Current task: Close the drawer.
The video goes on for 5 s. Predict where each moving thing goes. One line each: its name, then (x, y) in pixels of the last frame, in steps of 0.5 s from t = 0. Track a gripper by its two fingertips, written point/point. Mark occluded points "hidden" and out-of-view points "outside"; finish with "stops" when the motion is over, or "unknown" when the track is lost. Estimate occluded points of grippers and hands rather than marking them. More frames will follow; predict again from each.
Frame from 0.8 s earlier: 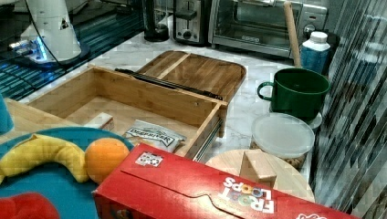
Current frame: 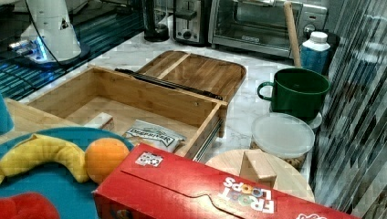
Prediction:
wooden drawer with black handle: (132, 116) (132, 116) (132, 116) (132, 116) (132, 116) (132, 116) (123, 123) (111, 131) (84, 152) (59, 171) (59, 171)
black robot gripper: outside outside (199, 27)/(202, 26) (204, 49)/(207, 48) (191, 66)/(194, 64) (173, 82)/(176, 80) (164, 91)/(168, 90) (157, 100)/(161, 98) (139, 119)/(143, 117) (122, 137)/(127, 134) (122, 137)/(127, 135)

